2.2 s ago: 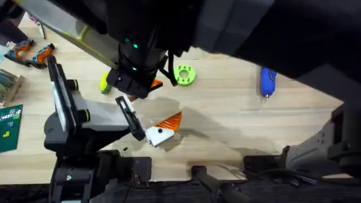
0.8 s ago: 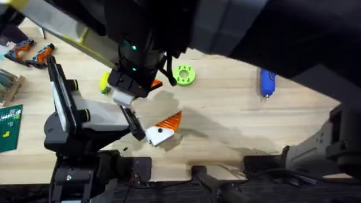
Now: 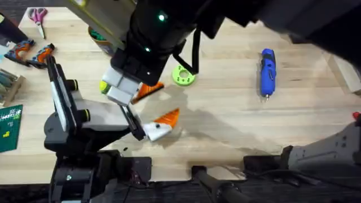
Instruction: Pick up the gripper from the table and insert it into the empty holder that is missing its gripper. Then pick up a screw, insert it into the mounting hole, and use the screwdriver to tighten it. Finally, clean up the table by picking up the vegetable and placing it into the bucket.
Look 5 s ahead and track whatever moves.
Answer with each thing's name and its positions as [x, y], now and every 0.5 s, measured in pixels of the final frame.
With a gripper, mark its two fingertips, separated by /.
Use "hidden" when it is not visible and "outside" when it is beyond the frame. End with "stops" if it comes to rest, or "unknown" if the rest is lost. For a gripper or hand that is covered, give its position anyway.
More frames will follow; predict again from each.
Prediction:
left gripper: [164, 85]/[179, 108] [170, 95]/[171, 97] [167, 90]/[176, 104] [163, 84]/[181, 110] [166, 88]/[177, 105] [170, 95]/[171, 97] stops
right gripper: [125, 82]/[149, 85] [172, 51]/[206, 52] [211, 55]/[246, 58] [249, 60]/[285, 63] [260, 60]/[294, 63] [264, 59]/[296, 62] [257, 63]/[284, 68] [253, 66]/[279, 70] [257, 66]/[279, 69] [261, 67]/[279, 68] [261, 69]/[278, 71]

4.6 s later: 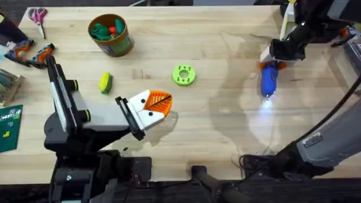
blue electric screwdriver: [270, 74] [268, 76] [275, 64] [275, 54] [244, 37] [204, 37] [172, 43] [153, 49] [143, 51] [138, 50] [133, 49]
right gripper: [262, 67]/[279, 68] [260, 69]/[278, 72] [266, 52]/[285, 56] [269, 40]/[286, 48] [240, 18]/[257, 16] [193, 36]/[207, 18] [157, 56]/[167, 29] [140, 60]/[149, 37] [130, 61]/[139, 39] [125, 58]/[134, 37] [120, 56]/[129, 35]

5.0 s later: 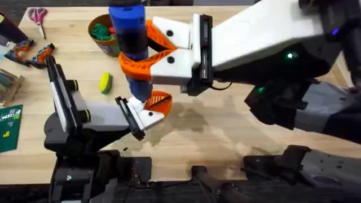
blue electric screwdriver: [133, 49] [132, 49] [131, 49] [131, 50] [130, 51] [122, 38] [136, 17] [199, 16] hidden hidden [219, 46]
right gripper: [120, 56]/[129, 35] [119, 56]/[128, 35] [118, 57]/[127, 36] [118, 57]/[127, 37] [117, 58]/[126, 38] [102, 36]/[113, 24] [110, 8]/[120, 2] [182, 24]/[186, 7] [201, 39]/[203, 15] [206, 54]/[207, 24] [209, 66]/[212, 30]

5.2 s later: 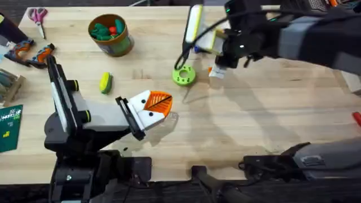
yellow and green toy corn: [106, 83] [106, 83] [106, 83] [106, 83] [106, 83] [106, 83] [107, 83] [109, 81] [110, 60] [95, 13] [102, 21]
left gripper: [171, 96]/[172, 98] [158, 81]/[174, 98] [132, 77]/[160, 88] [103, 72]/[140, 74] [85, 65]/[125, 65] [86, 80]/[121, 80] [95, 81]/[118, 82] [104, 79]/[116, 81] [105, 56]/[117, 57] [88, 5]/[103, 7] [93, 15]/[110, 16]
right gripper: [209, 70]/[214, 32] [220, 63]/[244, 52] [225, 58]/[261, 60] [229, 64]/[267, 66] [239, 64]/[278, 66] [255, 59]/[293, 61] stops

